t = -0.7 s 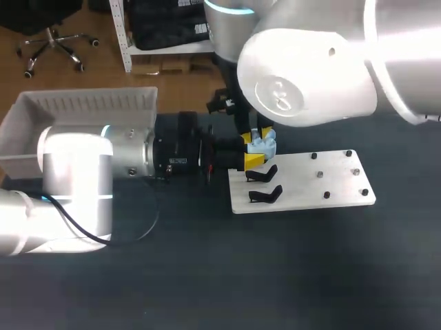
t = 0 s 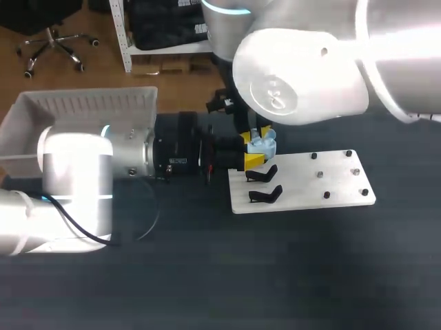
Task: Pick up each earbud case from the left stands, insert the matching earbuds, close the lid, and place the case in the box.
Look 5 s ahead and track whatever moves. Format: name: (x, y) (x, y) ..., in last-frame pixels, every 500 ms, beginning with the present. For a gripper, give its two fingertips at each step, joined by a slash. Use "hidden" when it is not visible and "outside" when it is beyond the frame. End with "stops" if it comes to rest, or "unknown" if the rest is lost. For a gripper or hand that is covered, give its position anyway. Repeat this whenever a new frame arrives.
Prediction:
light blue earbud case: (262, 145) (262, 145) (262, 145) (262, 145) (262, 145) (262, 145) (262, 145) (262, 145) (261, 147) (212, 124) (125, 100)
robot's left gripper: (263, 147)/(263, 156) (263, 147)/(263, 156) (262, 147)/(263, 156) (262, 147)/(263, 156) (263, 147)/(263, 156) (263, 147)/(263, 156) (263, 147)/(263, 156) (263, 147)/(263, 156) (263, 147)/(263, 156) (217, 126)/(218, 134) (117, 96)/(121, 103)
robot's right gripper: (253, 138)/(261, 135) (252, 138)/(261, 136) (252, 138)/(261, 136) (253, 140)/(261, 138) (253, 143)/(262, 140) (247, 144)/(267, 137) (253, 115)/(302, 112) (278, 127)/(324, 131) (274, 125)/(322, 126) (302, 103)/(353, 112) (307, 105)/(357, 115)

